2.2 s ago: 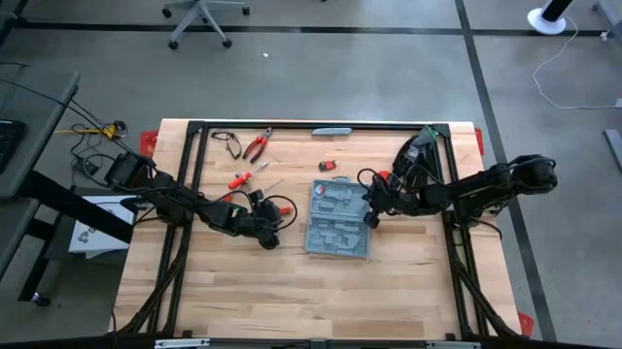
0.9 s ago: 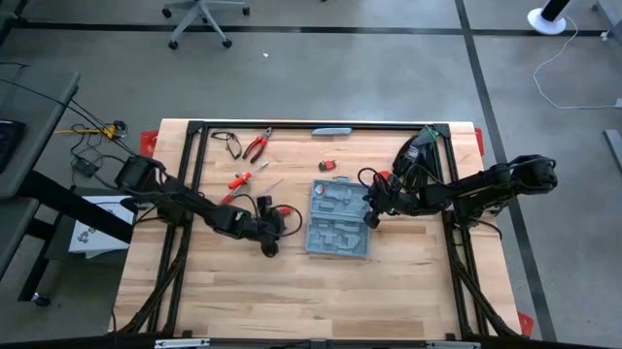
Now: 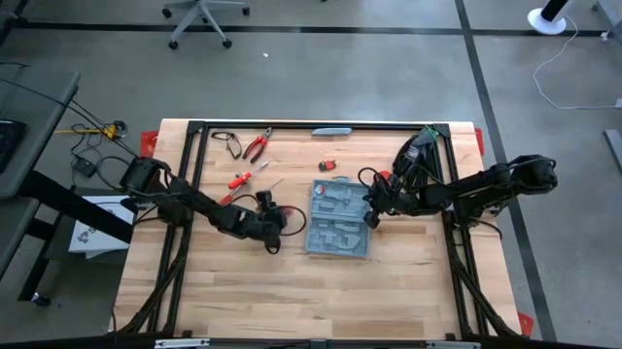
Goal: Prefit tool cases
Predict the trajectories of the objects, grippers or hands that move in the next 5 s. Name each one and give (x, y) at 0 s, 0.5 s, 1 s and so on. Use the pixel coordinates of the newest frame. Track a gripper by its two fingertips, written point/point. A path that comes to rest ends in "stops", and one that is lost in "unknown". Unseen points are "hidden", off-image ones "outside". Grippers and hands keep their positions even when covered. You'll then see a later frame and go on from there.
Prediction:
robot's left gripper: (282, 207)/(284, 217) (281, 203)/(283, 213) (282, 205)/(285, 214) (283, 206)/(286, 212) (285, 207)/(287, 211) (285, 215)/(286, 217) (300, 203)/(301, 205) (293, 199)/(295, 203) (297, 197)/(297, 206) (289, 205)/(289, 213) (290, 206)/(291, 214)

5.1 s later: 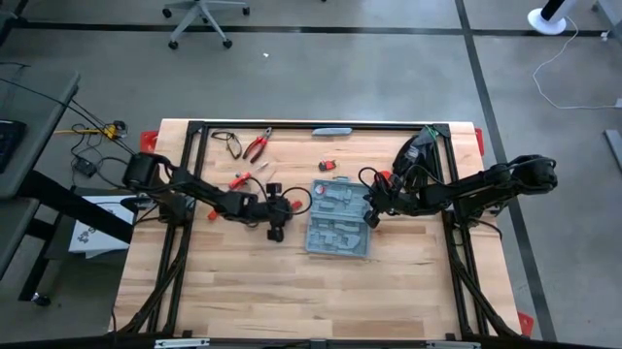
red screwdriver bit holder: (294, 207) (294, 203) (294, 199) (293, 198) (300, 205) (318, 223) (327, 233) (320, 235) (317, 228) stops
grey-blue plastic tool case: (338, 217) (338, 217) (338, 217) (338, 217) (338, 217) (338, 217) (338, 218) (334, 216) (323, 208) (319, 203) (319, 203)
robot's left gripper: (291, 205)/(291, 213) (289, 203)/(290, 210) (288, 199)/(290, 203) (290, 200)/(290, 201) (293, 199)/(293, 200) (311, 225)/(311, 225) (325, 238)/(325, 238) (316, 238)/(316, 238) (312, 230)/(312, 230) stops
robot's right gripper: (364, 197)/(364, 197) (364, 197)/(364, 197) (364, 197)/(364, 197) (364, 197)/(364, 197) (366, 197)/(366, 197) (367, 198)/(367, 198) (374, 218)/(374, 218) (365, 236)/(365, 236) (352, 217)/(352, 217) stops

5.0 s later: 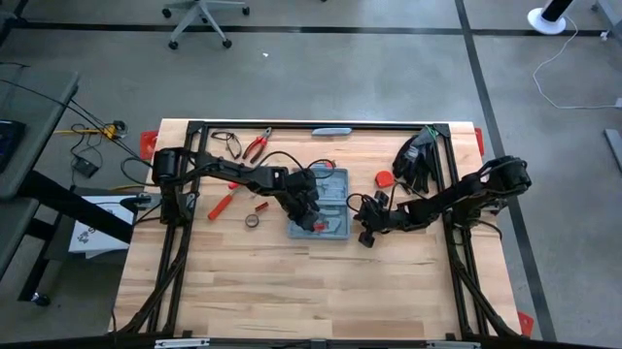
robot's left gripper: (313, 229)/(313, 229) (315, 228)/(315, 228) (316, 226)/(317, 227) (316, 229)/(317, 230) (319, 227)/(322, 229) (317, 222)/(320, 225) (314, 207)/(316, 212) (317, 219)/(318, 224) (317, 228)/(317, 230) (322, 226)/(322, 229) (322, 221)/(323, 224)
robot's right gripper: (354, 218)/(354, 218) (354, 218)/(354, 218) (354, 218)/(354, 218) (354, 218)/(354, 218) (354, 218)/(354, 218) (354, 218)/(354, 218) (353, 218)/(353, 218) (330, 225)/(330, 225) (326, 223)/(326, 223) stops

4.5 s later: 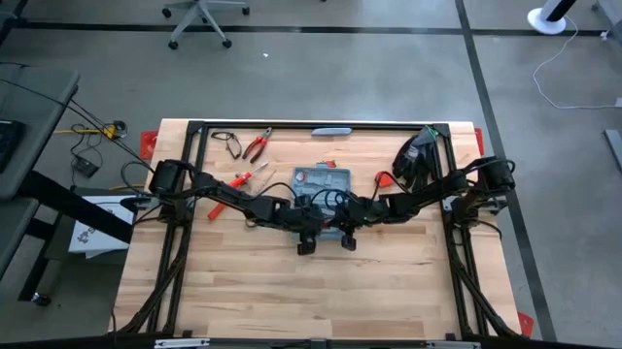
red screwdriver bit holder: (324, 226) (324, 224) (323, 221) (323, 218) (323, 215) stops
grey-blue plastic tool case: (322, 204) (322, 202) (322, 200) (322, 197) (323, 196) (325, 194) stops
robot's left gripper: (322, 226)/(322, 229) (322, 221)/(323, 224) (324, 212)/(324, 215) (319, 209)/(320, 215) (319, 210)/(320, 219) (322, 212)/(322, 212) (323, 218)/(323, 218) (321, 211)/(321, 211) stops
robot's right gripper: (327, 224)/(327, 224) (328, 219)/(328, 219) (329, 212)/(329, 212) (331, 212)/(332, 211) (332, 212)/(332, 211) (339, 212)/(339, 211) (339, 213)/(340, 212) (338, 214)/(339, 212) (338, 214)/(339, 212) (335, 212)/(335, 210) (332, 212)/(332, 211)

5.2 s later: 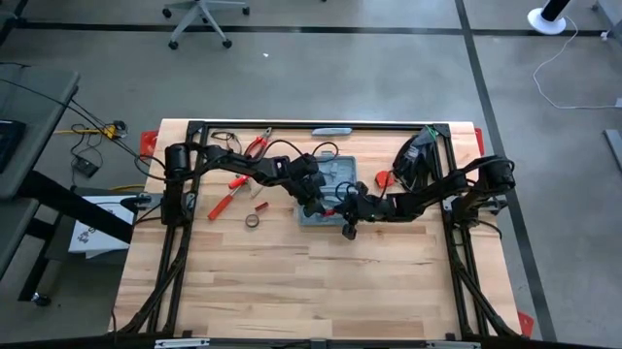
robot's left gripper: (325, 211)/(325, 211) (325, 213)/(325, 213) (328, 212)/(328, 212) (325, 209)/(325, 209) (329, 212)/(329, 212) (327, 207)/(327, 207) (327, 206)/(327, 206) (330, 199)/(331, 200) (330, 198)/(330, 200) (334, 202)/(334, 204) (335, 203)/(335, 205)
robot's right gripper: (333, 209)/(333, 208) (342, 210)/(342, 209) (346, 211)/(346, 211) (342, 211)/(342, 211) (341, 209)/(341, 209) (337, 207)/(337, 207) stops

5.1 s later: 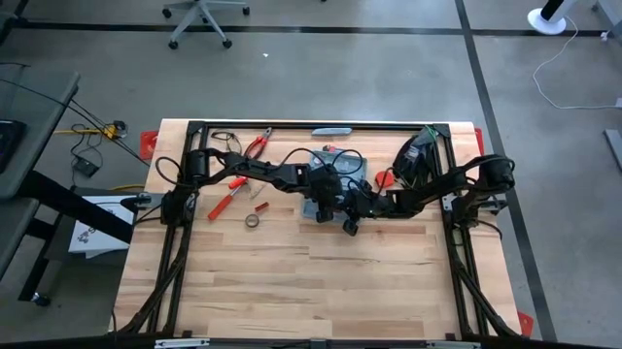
grey-blue plastic tool case: (335, 187) (334, 187) (334, 187) (338, 188) (337, 188) (337, 188) (336, 188) (336, 188) (337, 185) (347, 184) (348, 184)

